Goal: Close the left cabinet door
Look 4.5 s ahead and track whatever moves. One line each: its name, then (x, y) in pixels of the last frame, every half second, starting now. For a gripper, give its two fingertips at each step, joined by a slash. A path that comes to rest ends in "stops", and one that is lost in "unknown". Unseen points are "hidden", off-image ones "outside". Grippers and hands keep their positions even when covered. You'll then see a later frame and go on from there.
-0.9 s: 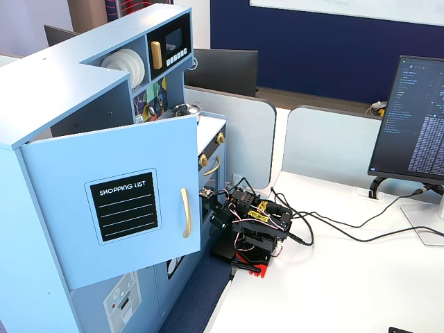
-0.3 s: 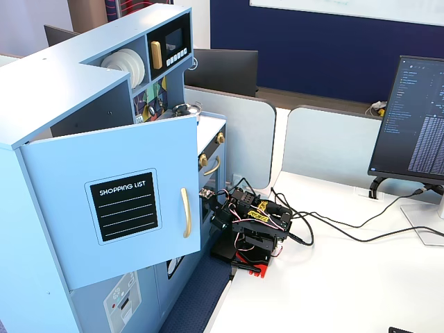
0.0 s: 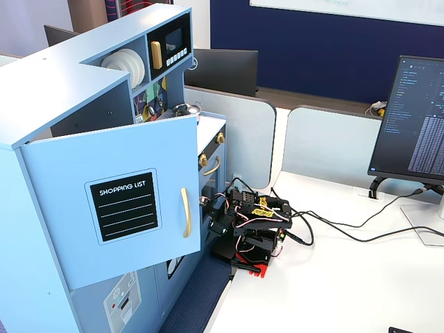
light blue cabinet door with shopping list: (119, 198) (119, 198) (119, 198) (115, 194) (110, 190) (105, 186) (97, 183) (89, 180) stops
black robot gripper: (201, 232)/(206, 242) (201, 237)/(206, 244) (212, 234)/(221, 239) (194, 231)/(202, 235) (176, 227)/(183, 232) (162, 223)/(168, 229) (164, 220)/(169, 227) (166, 217)/(170, 224) (181, 220)/(187, 228) (196, 222)/(203, 232)

